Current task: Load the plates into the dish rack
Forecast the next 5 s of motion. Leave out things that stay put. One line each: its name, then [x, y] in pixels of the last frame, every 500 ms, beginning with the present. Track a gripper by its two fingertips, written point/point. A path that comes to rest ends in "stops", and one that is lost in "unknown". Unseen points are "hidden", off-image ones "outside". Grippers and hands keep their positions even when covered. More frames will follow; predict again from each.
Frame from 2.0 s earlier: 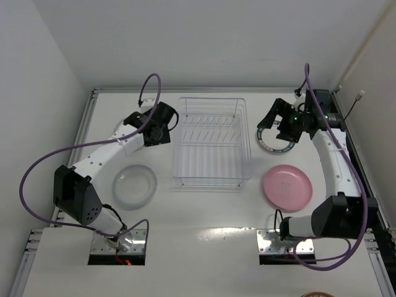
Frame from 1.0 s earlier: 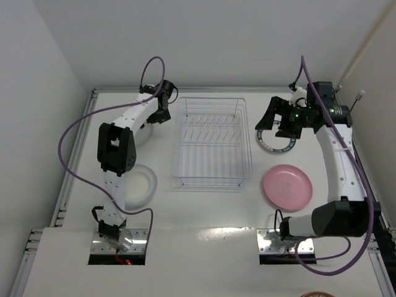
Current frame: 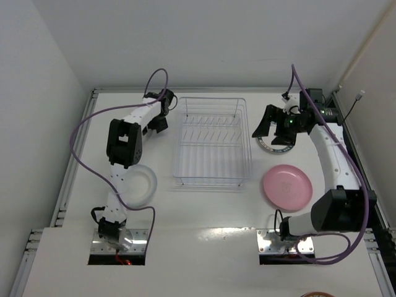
white plate: [132, 132] [130, 134] [141, 127] [157, 109] [191, 72] [239, 108] [240, 115] [240, 113] [238, 108] [236, 111] [238, 118]
robot's left gripper: [145, 134]/[156, 132] [145, 134]/[148, 133] [152, 111]/[154, 110] [158, 102]/[158, 101] [187, 54]/[187, 54] [239, 96]/[239, 96] [238, 105]/[239, 105] [239, 103]/[240, 103] [236, 98]/[237, 98] [235, 99]/[236, 99] [237, 104]/[238, 104]

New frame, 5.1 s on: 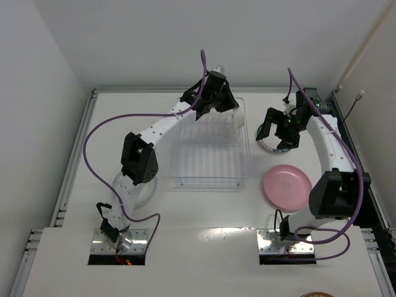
white plate: [238, 119] [237, 123] [236, 124] [236, 124] [236, 125] [236, 125] [233, 127] [231, 127] [230, 127] stops
robot's left gripper: [238, 105]/[239, 105] [236, 111]/[236, 110] [237, 111]/[237, 111] [239, 113]/[240, 113] [239, 115]/[240, 115] [239, 117]/[240, 117] [236, 126]/[237, 126] [229, 138]/[230, 138] [216, 140]/[229, 142] [218, 125]/[237, 127] [201, 107]/[201, 107]
robot's right gripper: [258, 139]/[276, 147] [258, 140]/[276, 148] [257, 143]/[276, 151] [255, 145]/[272, 154] [254, 147]/[265, 153] [247, 146]/[256, 149] [247, 148]/[247, 148] [246, 148]/[246, 148] [244, 147]/[250, 150] [243, 146]/[251, 149] [247, 146]/[247, 147]

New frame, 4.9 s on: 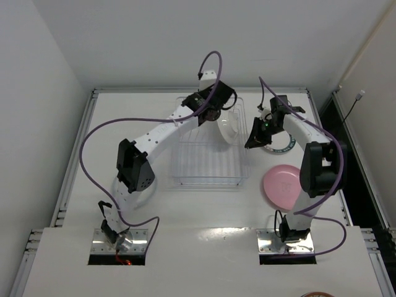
robot's left gripper: [207, 108]/[207, 108] [205, 117]/[205, 117] [221, 120]/[221, 120] [232, 111]/[232, 111] [232, 112]/[232, 112] [226, 123]/[228, 122] [217, 125]/[220, 125] [176, 125]/[188, 123] [151, 157]/[172, 151] [150, 157]/[171, 148] [144, 165]/[163, 153]
robot's right gripper: [247, 146]/[247, 147] [246, 146]/[247, 147] [246, 146]/[247, 147] [246, 147]/[246, 147] [246, 147]/[246, 147] [243, 145]/[249, 148] [240, 143]/[253, 149] [241, 138]/[258, 144] stops

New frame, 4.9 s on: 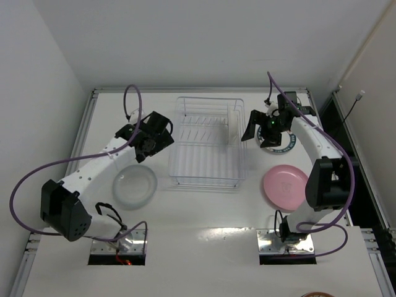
white plate with pale blue rim: [135, 186] [135, 186] [132, 188] [136, 176] [140, 153] [171, 102] [201, 91] [213, 103] [218, 99] [220, 103] [220, 119]
robot's left gripper: [147, 155]/[167, 143] [142, 178]/[161, 167] [145, 184]/[157, 177] [146, 172]/[149, 170] [149, 144]/[149, 144] [168, 76]/[169, 76] [218, 95]/[218, 95] [218, 98]/[219, 97] [217, 88]/[217, 88] [221, 96]/[221, 96] [219, 109]/[219, 109]
robot's right gripper: [242, 140]/[259, 146] [244, 140]/[261, 146] [245, 141]/[262, 147] [245, 142]/[262, 148] [246, 142]/[263, 149] [247, 142]/[264, 149] [249, 143]/[266, 150] stops

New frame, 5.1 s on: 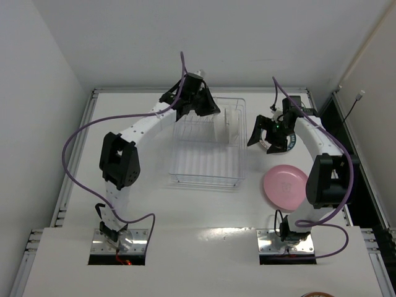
robot's left gripper: [219, 110]/[220, 110] [223, 110]/[224, 110] [220, 114]/[220, 114] [220, 113]/[220, 112] [218, 124]/[230, 123] [217, 124]/[231, 123] [214, 127]/[228, 126] [206, 125]/[220, 125] [178, 125]/[194, 125] [166, 130]/[183, 129] [169, 134]/[185, 132]
robot's right gripper: [249, 145]/[266, 152] [249, 145]/[266, 152] [249, 145]/[266, 152] [248, 146]/[266, 154] [248, 147]/[265, 155] [248, 147]/[265, 155] [247, 147]/[264, 155] [251, 135]/[269, 142] [301, 130]/[315, 147] [292, 137]/[304, 151] [283, 138]/[290, 147]

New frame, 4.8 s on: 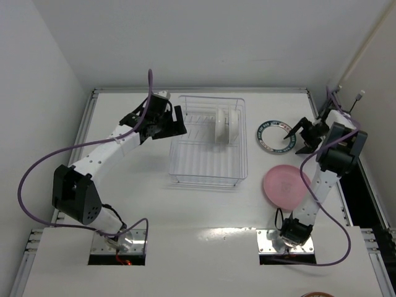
plate with green lettered rim: [277, 137] [269, 132] [284, 113] [269, 91] [226, 83] [213, 97] [207, 107] [207, 109] [208, 108] [207, 110] [206, 112]
robot's left gripper: [169, 134]/[185, 131] [168, 134]/[184, 131] [167, 134]/[183, 131] [160, 138]/[176, 134] [158, 137]/[173, 132] [147, 141]/[163, 134] [156, 145]/[173, 141] [148, 149]/[166, 146] [147, 150]/[165, 147] [145, 150]/[163, 147] [144, 153]/[162, 150]
robot's right gripper: [285, 139]/[295, 151] [283, 143]/[283, 143] [301, 123]/[301, 123] [280, 102]/[280, 102] [245, 87]/[245, 87] [217, 104]/[217, 104] [215, 108]/[216, 108] [219, 108]/[219, 108] [217, 109]/[217, 109] [214, 110]/[214, 110] [211, 113]/[211, 113]

